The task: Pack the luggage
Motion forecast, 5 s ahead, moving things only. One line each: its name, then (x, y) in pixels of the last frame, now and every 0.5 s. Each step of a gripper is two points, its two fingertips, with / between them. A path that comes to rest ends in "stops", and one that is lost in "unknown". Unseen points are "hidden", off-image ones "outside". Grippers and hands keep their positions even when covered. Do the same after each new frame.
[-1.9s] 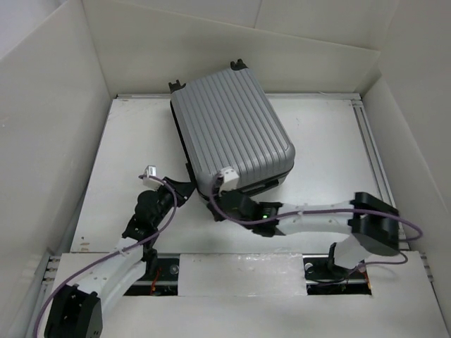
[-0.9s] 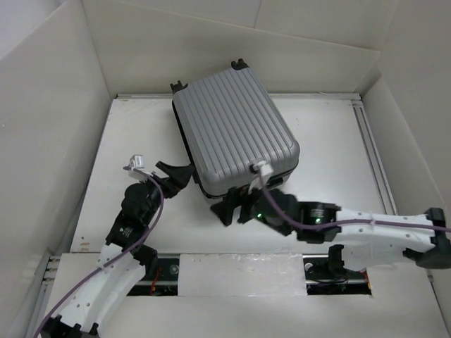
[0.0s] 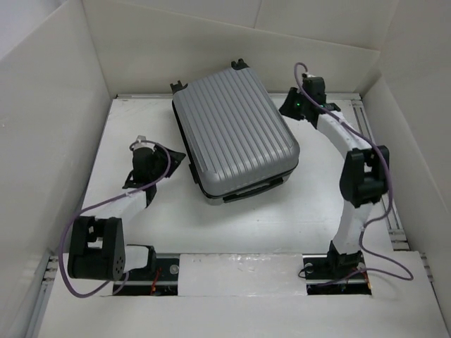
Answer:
silver ribbed suitcase: (233, 133) (223, 137) (219, 147) (217, 151) (217, 151) (217, 151) (217, 151) (218, 151) (216, 151) (212, 159) (214, 160)
robot's left gripper: (179, 160)/(184, 154) (188, 173)/(193, 169) (192, 191)/(201, 186) (168, 162)/(187, 147) (119, 157)/(124, 135) (133, 159)/(133, 139) (138, 146)/(137, 132) (135, 137)/(133, 125) (131, 137)/(129, 125) (130, 152)/(129, 140) (124, 150)/(122, 140)
robot's right gripper: (279, 111)/(284, 113) (252, 112)/(259, 110) (238, 93)/(256, 90) (277, 161)/(281, 158) (277, 199)/(290, 193) (261, 217)/(274, 211) (245, 237)/(257, 227) (256, 219)/(267, 215) (249, 221)/(257, 217) (252, 222)/(252, 222) (222, 247)/(222, 247)

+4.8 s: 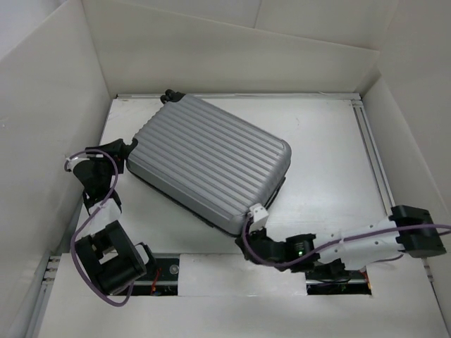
silver ribbed suitcase: (209, 164) (222, 152) (231, 139) (218, 137) (209, 139) (209, 139) (206, 136) (217, 133) (232, 132) stops
robot's left gripper: (124, 152)/(122, 140) (137, 147)/(137, 142) (162, 158)/(162, 157) (164, 164)/(164, 163) (165, 165)/(165, 164) (154, 153)/(158, 147) (145, 150)/(151, 141) (141, 154)/(150, 143) (148, 164)/(156, 149) (153, 159)/(156, 141) (154, 150)/(154, 131)
robot's right gripper: (234, 239)/(234, 239) (269, 209)/(269, 209) (275, 199)/(275, 199) (232, 202)/(232, 202) (205, 200)/(222, 199) (268, 185)/(276, 189) (258, 177)/(262, 179) (301, 150)/(311, 158) (305, 158)/(315, 162) (281, 190)/(292, 190) (273, 187)/(284, 186)

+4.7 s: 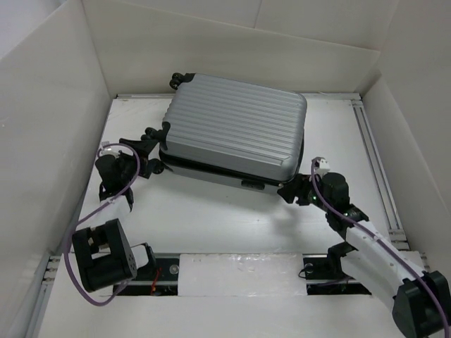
robot's left gripper: (155, 159)/(156, 140) (152, 147)/(151, 129) (151, 140)/(149, 122) (152, 130)/(150, 120) (152, 130)/(149, 120) (149, 141)/(149, 131) (151, 150)/(150, 141) (151, 149)/(151, 139) (151, 148)/(151, 138) stops
robot's right gripper: (277, 190)/(289, 190) (270, 189)/(279, 187) (266, 189)/(277, 185) (266, 189)/(273, 187) (267, 188)/(267, 188) (262, 186)/(262, 186) (244, 194)/(250, 193) (277, 191)/(286, 192) (275, 186)/(283, 187) (283, 182)/(283, 182) (261, 187)/(261, 187)

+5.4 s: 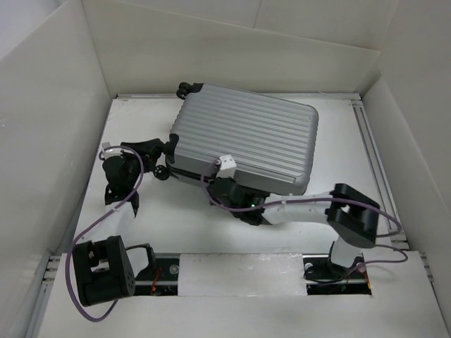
silver ribbed suitcase: (241, 140) (243, 145) (251, 146) (253, 149) (236, 139) (227, 132) (226, 131) (226, 131) (226, 131) (228, 133) (234, 140)
robot's left gripper: (159, 149)/(159, 139) (157, 158)/(157, 148) (171, 163)/(171, 154) (170, 169)/(172, 162) (170, 172)/(174, 166) (177, 175)/(190, 173) (153, 148)/(165, 135) (144, 143)/(142, 125) (148, 124)/(143, 108) (153, 123)/(149, 115) (159, 145)/(157, 137)
robot's right gripper: (206, 188)/(206, 188) (168, 185)/(168, 185) (215, 206)/(232, 197) (340, 137)/(345, 141) (320, 129)/(324, 131) (243, 95)/(262, 96) (237, 203)/(253, 195) (216, 239)/(232, 227) (205, 253)/(220, 239) (212, 241)/(228, 230) (242, 212)/(244, 211)

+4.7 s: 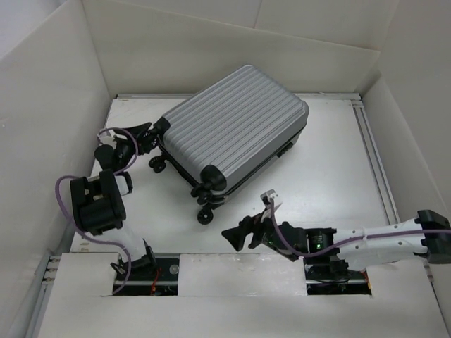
silver ribbed suitcase: (230, 135) (236, 143) (233, 143) (232, 142) (232, 142) (235, 146) (233, 149) (231, 149) (240, 151) stops
robot's left gripper: (155, 131)/(150, 123) (161, 148)/(160, 140) (158, 148)/(157, 140) (156, 148)/(156, 140) (156, 148)/(156, 140) (159, 148)/(159, 141) (150, 153)/(150, 145) (147, 156)/(146, 147) (161, 160)/(161, 152) (161, 160)/(162, 153) (166, 162)/(168, 161)
robot's right gripper: (222, 230)/(238, 222) (249, 207)/(258, 204) (244, 204)/(253, 196) (240, 209)/(245, 202) (239, 210)/(239, 210) (231, 224)/(231, 224) (203, 219)/(203, 219) (184, 220)/(196, 221) (205, 262)/(224, 255) (287, 178)/(287, 178) (301, 161)/(301, 161)

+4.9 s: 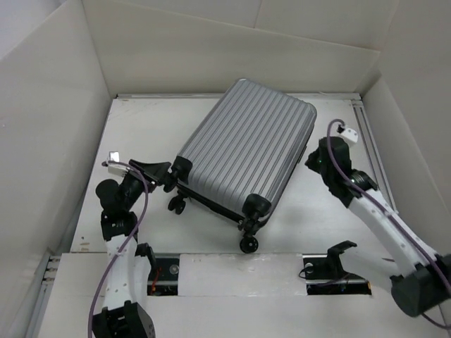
silver ribbed suitcase: (245, 155) (222, 146) (197, 135) (196, 134) (196, 133) (201, 134) (206, 137) (206, 139) stops
robot's left gripper: (165, 168)/(169, 162) (175, 168)/(176, 168) (120, 144)/(144, 135) (126, 163)/(148, 149) (138, 168)/(154, 159) (148, 169)/(156, 165) (163, 181)/(170, 177) (165, 182)/(171, 179) (166, 183)/(172, 180) (167, 182)/(173, 180) (170, 185)/(176, 182)
robot's right gripper: (312, 155)/(312, 155) (270, 146)/(270, 146) (264, 121)/(280, 122) (258, 212)/(271, 205) (243, 229)/(254, 221) (242, 220)/(245, 218) (241, 201)/(256, 196) (237, 192)/(251, 190) (243, 188)/(247, 188) (241, 190)/(242, 190) (165, 212)/(166, 211)

